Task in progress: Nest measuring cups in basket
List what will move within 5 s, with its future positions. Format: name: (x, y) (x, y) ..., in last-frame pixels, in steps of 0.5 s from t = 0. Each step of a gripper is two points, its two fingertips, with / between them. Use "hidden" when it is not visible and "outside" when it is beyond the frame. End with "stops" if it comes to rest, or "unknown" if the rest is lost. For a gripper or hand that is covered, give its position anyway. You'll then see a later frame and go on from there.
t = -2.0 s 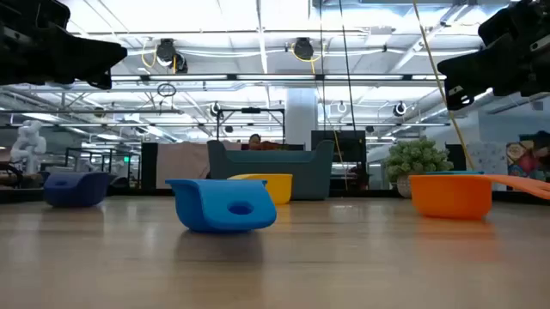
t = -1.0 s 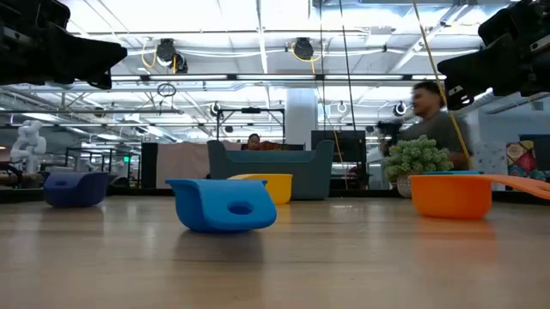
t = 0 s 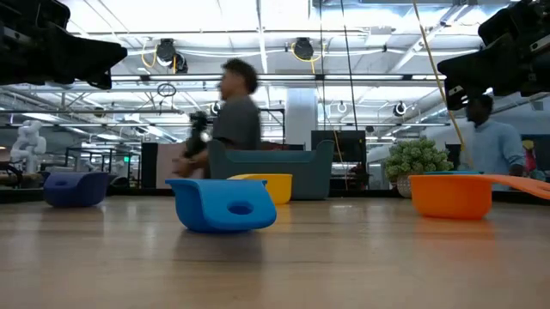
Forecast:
robot's left gripper: (126, 51)/(120, 48) (126, 51)/(120, 48) (124, 31)/(118, 24) (125, 8)/(121, 1) outside outside outside outside (169, 6)/outside (163, 41)/(158, 34) (233, 74)/(232, 74)
robot's right gripper: (446, 78)/(446, 78) (446, 78)/(446, 78) (446, 66)/(446, 66) (450, 16)/(450, 16) outside outside outside outside (371, 4)/(367, 15) (367, 37)/(352, 67) (419, 60)/(404, 77)

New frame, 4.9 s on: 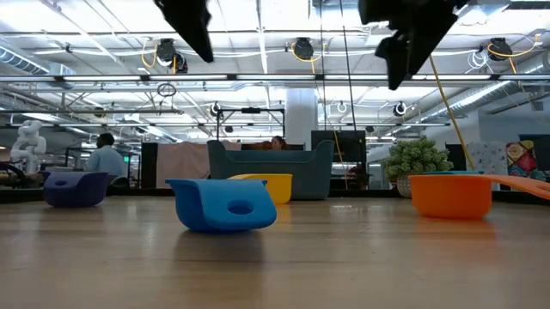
robot's left gripper: (219, 68)/(216, 67) (261, 122)/(261, 123) (270, 151)/(271, 153) (272, 166)/(274, 169) (272, 186)/(274, 190) (270, 190)/(271, 191) (269, 192)/(268, 193) (264, 193)/(262, 194) (272, 167)/(264, 168) (330, 78)/(330, 63) (324, 47)/(328, 38)
robot's right gripper: (412, 70)/(396, 85) (461, 62)/(447, 82) (471, 77)/(455, 99) (457, 66)/(442, 91) (459, 60)/(442, 87) (459, 58)/(442, 86) (459, 57)/(442, 86) (459, 57)/(442, 86) (466, 52)/(446, 83) (485, 80)/(459, 104) (494, 122)/(467, 146)

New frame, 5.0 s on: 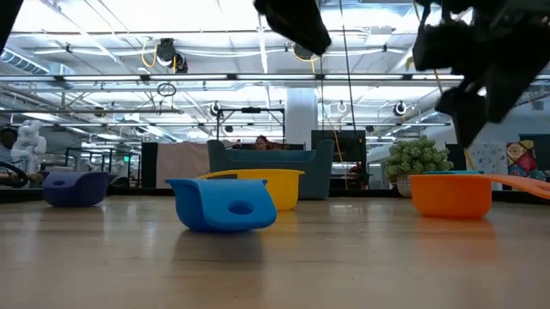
purple measuring cup: (77, 189) (77, 189) (77, 189) (77, 189) (77, 189) (76, 189) (75, 189) (77, 189) (80, 189) (87, 188) (115, 183)
robot's left gripper: (324, 47)/(328, 38) (275, 24)/(272, 13) (231, 60)/(228, 45) (155, 77)/(158, 79) (87, 113)/(98, 120) (50, 147)/(68, 156) (45, 163)/(64, 172) (55, 181)/(75, 188) (59, 182)/(74, 189) (85, 187)/(90, 188) (109, 187)/(110, 187)
robot's right gripper: (494, 122)/(467, 146) (479, 141)/(457, 162) (481, 132)/(457, 152) (474, 110)/(452, 133) (476, 105)/(455, 128) stops

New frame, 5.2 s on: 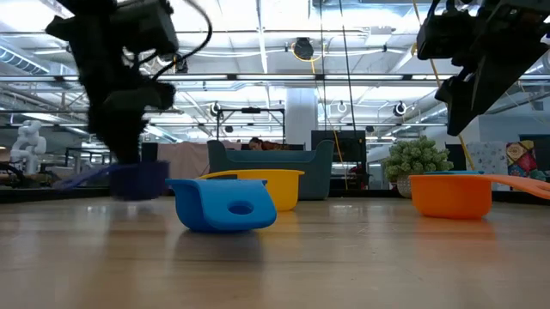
purple measuring cup: (130, 180) (164, 137) (222, 97) (256, 115) (256, 128) (256, 141) (255, 154) (257, 164) (258, 166) (259, 170) (260, 177)
robot's left gripper: (144, 175)/(144, 175) (182, 131)/(182, 131) (241, 96)/(241, 96) (278, 112)/(277, 112) (277, 127)/(277, 127) (273, 141)/(273, 141) (274, 148)/(273, 148) (277, 147)/(272, 147) (281, 125)/(278, 125) (278, 149)/(276, 150) (281, 170)/(279, 172)
robot's right gripper: (476, 108)/(455, 130) (479, 99)/(461, 121) (474, 92)/(456, 116) (476, 92)/(457, 116) (479, 91)/(458, 115) (479, 91)/(458, 115) (478, 91)/(458, 115) (479, 91)/(458, 115) (477, 89)/(457, 115) stops

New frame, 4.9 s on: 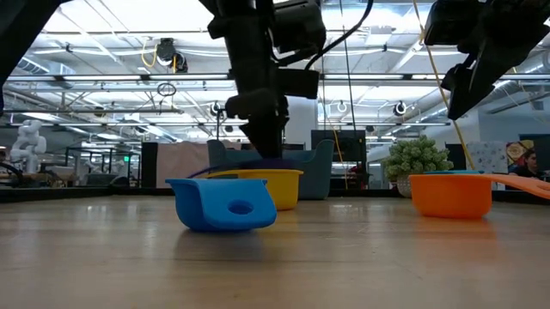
orange measuring cup: (464, 194) (464, 194) (464, 194) (464, 194) (464, 194) (464, 194) (464, 194) (464, 194) (464, 194) (466, 194) (453, 196)
robot's left gripper: (281, 168)/(279, 170) (276, 153)/(273, 154) (281, 72)/(281, 68) (236, 85)/(245, 78) (204, 99)/(215, 92) (232, 102)/(240, 97) (210, 108)/(213, 106) (203, 102)/(206, 100) (186, 102)/(187, 102) stops
robot's right gripper: (475, 87)/(455, 113) (475, 88)/(455, 113) (481, 93)/(457, 116) (480, 93)/(457, 116) (488, 118)/(466, 136) (470, 129)/(440, 143) (460, 130)/(412, 135) (432, 143)/(397, 144) (451, 172)/(403, 169) (447, 196)/(410, 192) (420, 192)/(419, 192)

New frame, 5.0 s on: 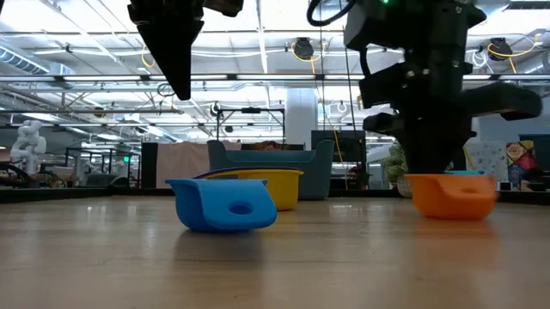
orange measuring cup: (453, 196) (347, 119) (284, 113) (264, 130) (262, 141) (259, 152) (258, 159) (258, 163) (258, 163) (258, 165) (260, 174)
robot's left gripper: (185, 99)/(186, 99) (184, 98)/(185, 99) (183, 72)/(185, 72) (185, 42)/(188, 41) (185, 42)/(188, 41) (183, 41)/(186, 40) (176, 39)/(179, 38) (184, 36)/(188, 33) stops
robot's right gripper: (420, 192)/(419, 192) (327, 106)/(327, 106) (287, 127)/(287, 127) (269, 124)/(269, 124) (273, 153)/(273, 153) (272, 153)/(273, 153) (266, 150)/(271, 153) (250, 124)/(257, 130) (264, 123)/(264, 126) (263, 143)/(263, 143) (272, 164)/(272, 164)

